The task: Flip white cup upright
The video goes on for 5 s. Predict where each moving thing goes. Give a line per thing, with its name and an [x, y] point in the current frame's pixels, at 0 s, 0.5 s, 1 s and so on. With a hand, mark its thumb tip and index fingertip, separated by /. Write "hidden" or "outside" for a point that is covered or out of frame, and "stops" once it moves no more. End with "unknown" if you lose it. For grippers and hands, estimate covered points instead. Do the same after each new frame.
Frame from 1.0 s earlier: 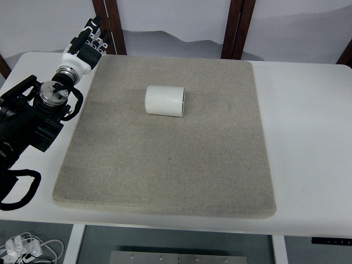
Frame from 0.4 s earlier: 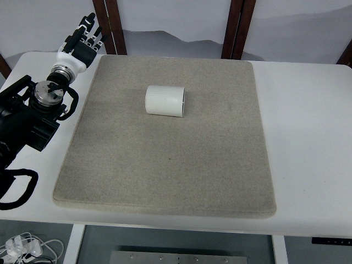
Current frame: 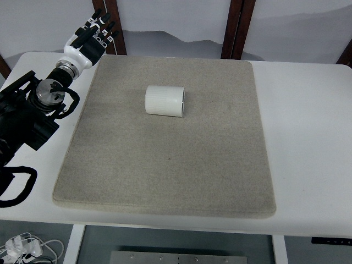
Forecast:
white cup: [165, 101] [165, 101] [165, 101] [165, 101] [165, 101] [165, 101] [165, 101] [165, 101] [165, 101] [170, 87] [171, 67]
black and white robot hand: [96, 27]/[100, 9] [145, 28]/[139, 1] [156, 70]/[165, 29] [154, 100]/[178, 63] [152, 109]/[179, 76] [162, 112]/[187, 81] [166, 115]/[191, 84] [166, 116]/[190, 86] [166, 115]/[188, 87] [170, 99]/[188, 69] [170, 75]/[179, 41]

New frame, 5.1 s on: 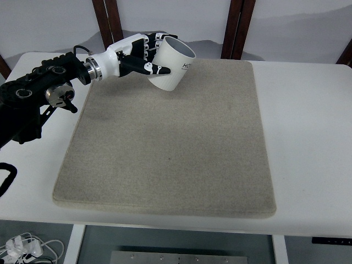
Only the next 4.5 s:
white cup: [172, 63] [163, 69] [150, 78] [152, 82] [154, 85] [151, 89] [146, 94] [144, 96] stops
black and white robot hand: [170, 71]/[177, 37] [160, 78]/[163, 40] [150, 86]/[148, 52] [153, 89]/[150, 56] [155, 93]/[151, 60] [149, 80]/[143, 45] [136, 57]/[128, 17] [123, 31]/[109, 2] [99, 22]/[88, 0] [84, 25]/[83, 9]

